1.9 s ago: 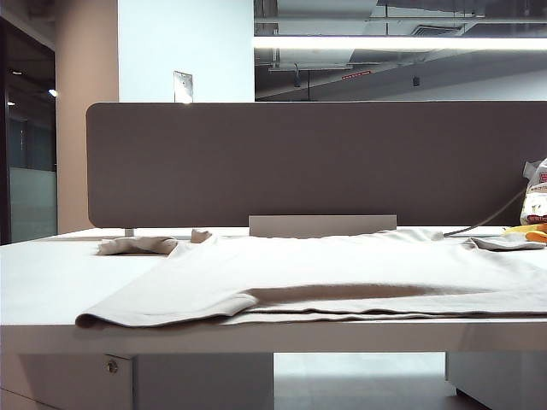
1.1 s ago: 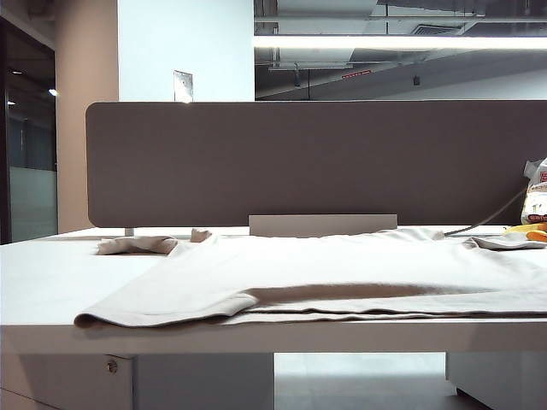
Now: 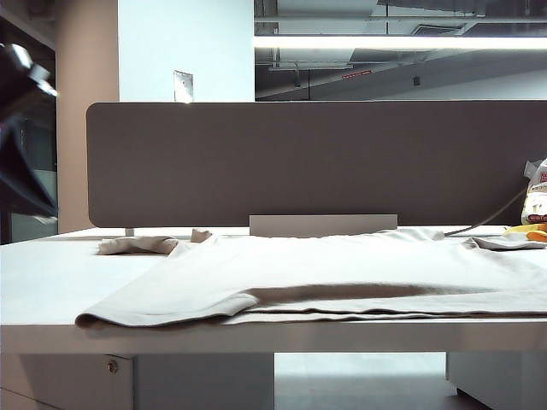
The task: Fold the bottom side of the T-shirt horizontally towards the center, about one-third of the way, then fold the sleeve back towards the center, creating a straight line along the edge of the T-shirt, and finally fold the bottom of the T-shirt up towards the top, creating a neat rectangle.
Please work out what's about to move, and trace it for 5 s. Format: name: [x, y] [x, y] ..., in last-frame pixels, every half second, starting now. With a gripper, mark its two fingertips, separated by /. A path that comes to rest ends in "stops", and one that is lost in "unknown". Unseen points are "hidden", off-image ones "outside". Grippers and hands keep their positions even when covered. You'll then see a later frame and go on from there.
light beige T-shirt: [342, 278] [342, 278] [342, 278] [342, 278] [342, 278] [342, 278] [342, 277] [342, 269] [341, 254] [340, 245] [335, 237]
robot's left gripper: [49, 212]/[50, 211] [64, 275]/[86, 264] [78, 283]/[110, 262] [76, 313]/[108, 292] [71, 322]/[112, 294] [94, 327]/[131, 298] [106, 321]/[106, 321] [148, 244]/[149, 244] [153, 209]/[154, 208] [166, 203]/[167, 203] [149, 186]/[150, 186]
robot's right gripper: outside outside outside outside outside outside outside outside outside [521, 181]/[523, 183] [514, 193]/[517, 194]

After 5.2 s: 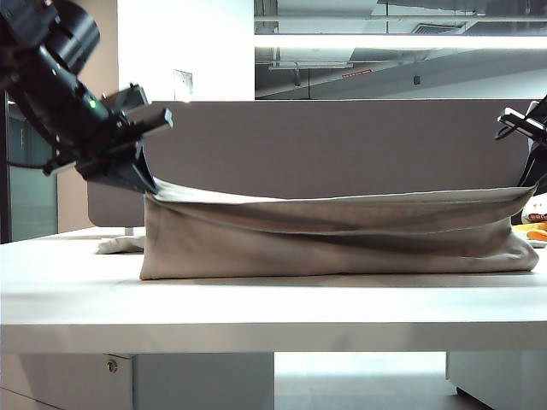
light beige T-shirt: [333, 235] [342, 240] [337, 247] [334, 252] stops
robot's left gripper: [152, 192]/[153, 192] [170, 211]/[171, 211] [173, 215]/[173, 215] [145, 217]/[191, 209] [140, 249]/[190, 235] [149, 253]/[199, 237] [153, 260]/[192, 249] [152, 262]/[191, 251] [163, 272]/[200, 260] [180, 271]/[181, 271] [166, 275]/[167, 275]
robot's right gripper: [513, 196]/[515, 197] [512, 196]/[514, 197] [506, 204]/[508, 205] [480, 184]/[531, 210] [498, 215]/[545, 237] [491, 233]/[539, 255] [494, 244]/[525, 257] [505, 249]/[536, 259] [502, 257]/[532, 268] [515, 264]/[518, 265] [528, 267]/[531, 268]

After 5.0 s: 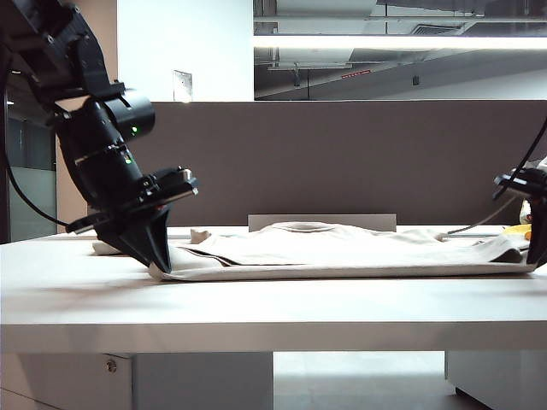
light beige T-shirt: [333, 255] [334, 258] [338, 267] [338, 273] [337, 282] [333, 297] stops
robot's left gripper: [164, 274]/[166, 274] [147, 251]/[148, 250] [109, 272]/[111, 271] [71, 287]/[73, 287] [60, 297]/[62, 296] [26, 308]/[101, 279] [29, 244]/[102, 233] [55, 207]/[116, 194] [42, 229]/[98, 217] [35, 244]/[89, 235] [37, 261]/[79, 256]
robot's right gripper: [530, 265]/[533, 266] outside outside outside outside outside outside [544, 206]/outside outside outside outside

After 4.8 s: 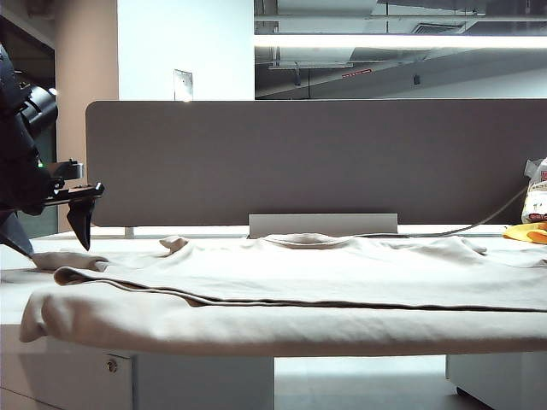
robot's left gripper: [31, 255]/[85, 249] [38, 264]/[80, 259] [58, 264]/[59, 264] [86, 259]/[87, 259] [173, 208]/[174, 208] [237, 209]/[238, 208] [222, 217]/[261, 207] [238, 207]/[279, 189] stops
robot's right gripper: outside outside outside outside [516, 193]/[518, 194] [425, 194]/[427, 196] [390, 191]/[417, 209] [363, 160]/[398, 198] [344, 151]/[377, 196] [391, 207]/[416, 222] [411, 194]/[436, 198]

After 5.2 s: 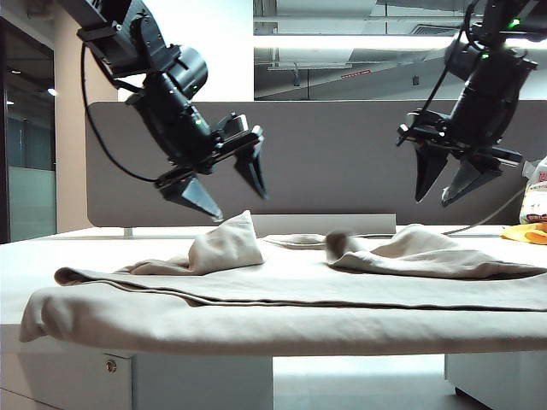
light beige T-shirt: [336, 296] [336, 296] [336, 296] [336, 296] [336, 296] [336, 296] [336, 296] [336, 295] [339, 291] [328, 242] [323, 216]
robot's left gripper: [221, 215]/[264, 199] [188, 171]/[218, 164] [125, 197]/[164, 186] [56, 216]/[104, 197] [6, 276]/[62, 249] outside/[62, 258] [3, 324]/[73, 291] [43, 319]/[76, 301] [61, 306]/[63, 305] [125, 180]/[127, 180] [135, 150]/[137, 150]
robot's right gripper: [415, 199]/[440, 205] [446, 190]/[469, 197] [497, 214]/[530, 227] outside outside outside outside outside outside outside [511, 154]/[513, 156]

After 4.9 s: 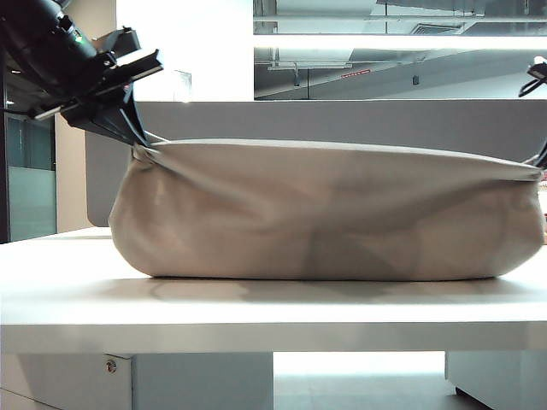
light beige T-shirt: [325, 211] [318, 231] [337, 231] [329, 252] stops
robot's left gripper: [143, 145]/[144, 145] [163, 184]/[164, 184] [171, 204]/[172, 204] [150, 196]/[193, 192] [153, 144]/[156, 144] [102, 104]/[104, 104] [12, 113]/[15, 112] outside outside outside outside
robot's right gripper: [534, 164]/[536, 165] [467, 175]/[469, 176] [479, 184]/[481, 185] [447, 161]/[487, 185] [481, 176]/[482, 177] [497, 164]/[499, 165] [540, 188]/[542, 189] outside outside stops

